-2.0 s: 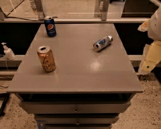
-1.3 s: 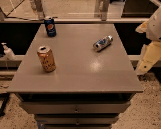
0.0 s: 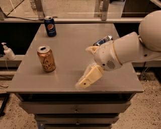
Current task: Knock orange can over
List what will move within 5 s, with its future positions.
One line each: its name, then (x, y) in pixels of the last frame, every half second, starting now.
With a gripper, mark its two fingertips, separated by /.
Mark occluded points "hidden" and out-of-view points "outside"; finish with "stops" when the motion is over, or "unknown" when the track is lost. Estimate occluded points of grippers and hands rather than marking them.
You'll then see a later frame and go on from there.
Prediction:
orange La Croix can: (47, 59) (47, 59) (47, 59) (47, 59) (47, 59) (47, 59) (47, 59) (47, 58) (48, 55) (48, 50) (47, 42)
robot gripper: (77, 86)/(86, 49) (74, 86)/(84, 48) (68, 84)/(78, 48) (61, 83)/(72, 47) (55, 81)/(66, 47) (48, 78)/(61, 48) (41, 76)/(57, 48) (39, 69)/(50, 52) (40, 64)/(49, 52) (42, 59)/(49, 48) (43, 52)/(48, 41)

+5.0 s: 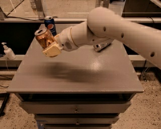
orange La Croix can: (47, 42) (49, 42) (55, 51) (61, 57) (64, 60) (63, 62) (63, 64) (61, 60) stops
robot gripper: (43, 52)/(48, 41) (48, 54)/(51, 42) (58, 62)/(58, 49) (65, 67)/(65, 55) (69, 69)/(68, 57) (68, 72)/(68, 60) (68, 74)/(67, 62) (67, 81)/(66, 52) (67, 79)/(67, 50) (67, 76)/(68, 47) (70, 71)/(74, 42)

